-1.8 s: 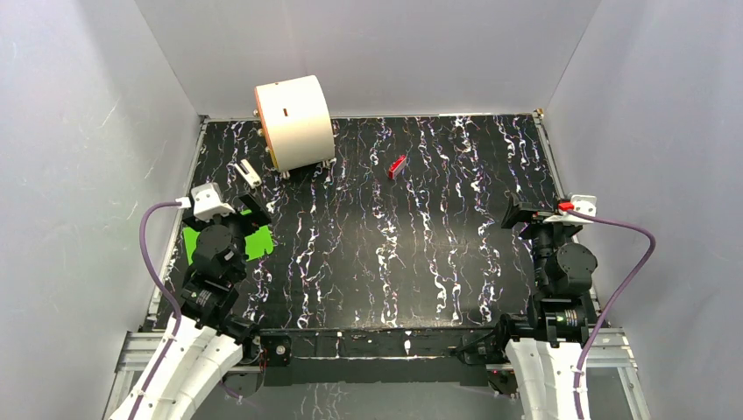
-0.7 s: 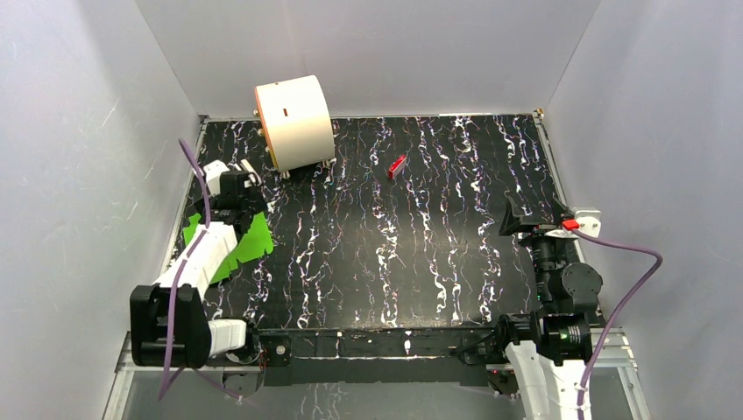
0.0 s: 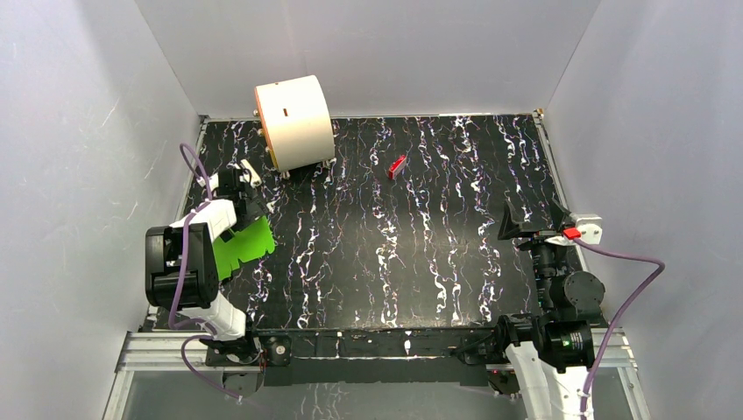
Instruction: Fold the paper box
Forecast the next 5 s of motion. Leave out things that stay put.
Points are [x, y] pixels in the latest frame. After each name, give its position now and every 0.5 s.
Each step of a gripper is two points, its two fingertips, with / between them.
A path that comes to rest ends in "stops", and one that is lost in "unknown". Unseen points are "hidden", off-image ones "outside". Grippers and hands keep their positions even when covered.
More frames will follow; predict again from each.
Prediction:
green paper box blank: [231, 245] [262, 247] [298, 248] [333, 245] [333, 245] [333, 245] [333, 245] [345, 247] [357, 248] [373, 255] [376, 255]
robot's left gripper: [232, 235]/[258, 215] [249, 234]/[274, 215] [307, 244]/[336, 234] [368, 242]/[399, 243] [316, 230]/[347, 218] [271, 269]/[292, 244] [285, 271]/[294, 258] [297, 259]/[298, 257] [315, 238]/[316, 237] [333, 234]/[335, 234] [332, 234]/[337, 233]
robot's right gripper: [507, 198]/[549, 197] [507, 198]/[548, 198] [508, 198]/[549, 198] [506, 197]/[547, 197] [478, 198]/[514, 193] [459, 205]/[489, 199] [455, 207]/[484, 200] [449, 207]/[476, 200] [431, 216]/[450, 212] [412, 227]/[427, 226] [406, 227]/[421, 226]

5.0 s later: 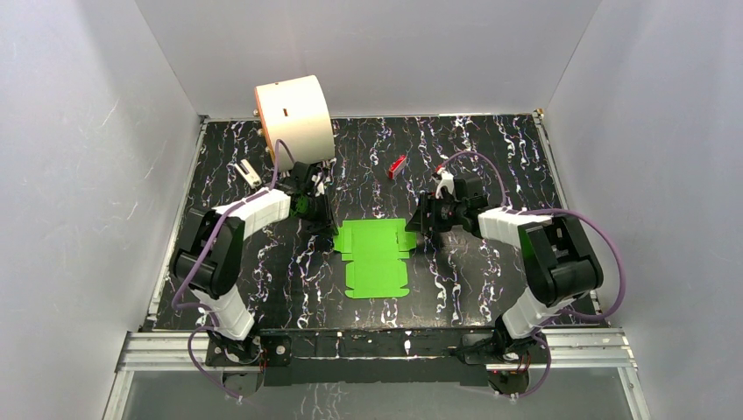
robot's left gripper: [332, 234]/[337, 233] [334, 235]/[340, 233] [331, 234]/[337, 231] [327, 226]/[339, 221] [333, 227]/[344, 222] [338, 226]/[343, 224] [341, 226]/[343, 225] [347, 225]/[349, 225] [347, 229]/[348, 229] stops
robot's right gripper: [406, 227]/[420, 226] [406, 228]/[416, 228] [408, 228]/[408, 228] [406, 225]/[406, 225] [405, 225]/[405, 225] [405, 225]/[405, 225] [405, 227]/[405, 227] [407, 231]/[407, 231] [405, 233]/[405, 233] [405, 233]/[405, 233] [401, 223]/[408, 222]

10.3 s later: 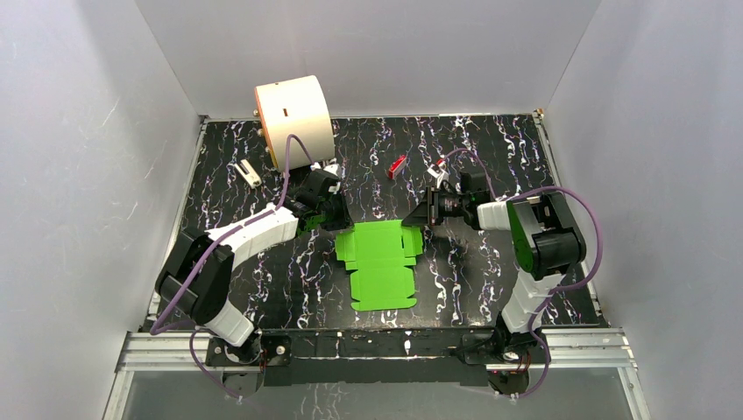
robot's left gripper: [351, 224]/[353, 224] [351, 224]/[353, 224] [351, 224]/[353, 224] [351, 223]/[353, 223] [353, 225]/[354, 225] [353, 228]/[355, 227] [354, 227]/[356, 226] [349, 226]/[354, 224] [329, 229]/[346, 222] [329, 255]/[347, 246] [342, 259]/[354, 252]
robot's right gripper: [402, 221]/[403, 221] [402, 221]/[403, 221] [401, 221]/[401, 221] [399, 214]/[399, 214] [397, 214]/[397, 214] [397, 215]/[397, 215] [396, 214]/[396, 214] [395, 215]/[397, 214] [399, 215]/[413, 210] [402, 232]/[420, 228] [405, 232]/[423, 230]

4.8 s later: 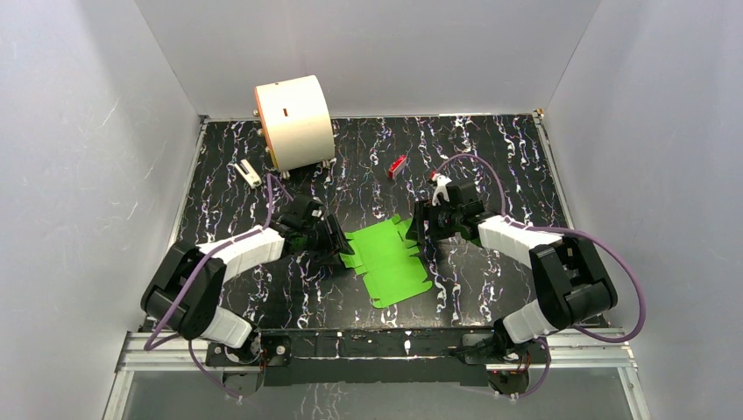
green paper box blank: [387, 260] [392, 258] [391, 260] [386, 258] [383, 250] [381, 243] [381, 244] [381, 246] stops
robot's left gripper: [337, 261]/[352, 252] [349, 254]/[351, 253] [349, 249]/[350, 248] [343, 246]/[348, 243] [340, 256]/[352, 247] [349, 249]/[358, 241] stops
robot's right gripper: [406, 235]/[425, 232] [406, 235]/[424, 234] [408, 232]/[417, 232] [410, 234]/[410, 234] [411, 221]/[411, 221] [409, 218]/[409, 218] [409, 219]/[409, 219] [412, 224]/[412, 224] [406, 226]/[406, 226] stops

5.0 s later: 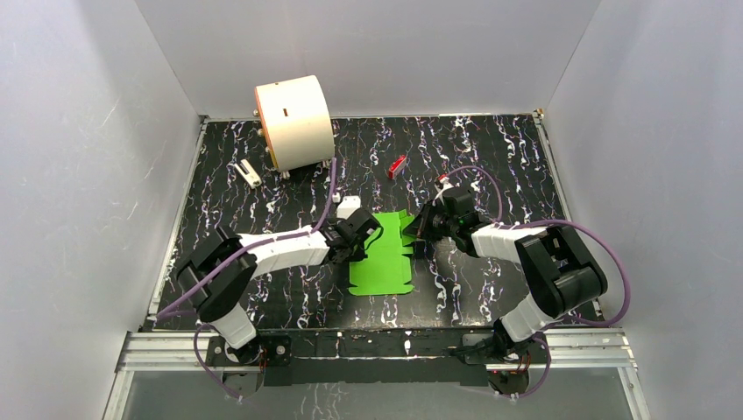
robot's left gripper: [353, 252]/[356, 252] [335, 253]/[345, 249] [331, 245]/[346, 237] [346, 238]/[352, 235] [344, 234]/[345, 233] [348, 235]/[349, 234] [349, 232]/[350, 230] [348, 231]/[349, 230] [347, 233]/[348, 232] [348, 237]/[350, 235] [350, 239]/[352, 238]
robot's right gripper: [404, 230]/[404, 230] [402, 224]/[409, 225] [408, 227]/[421, 232] [409, 235]/[423, 240] [411, 240]/[425, 244] [406, 238]/[418, 244] [404, 242]/[412, 247] [406, 242]/[410, 244] [408, 243]/[408, 243] [406, 235]/[407, 235] [405, 243]/[405, 243]

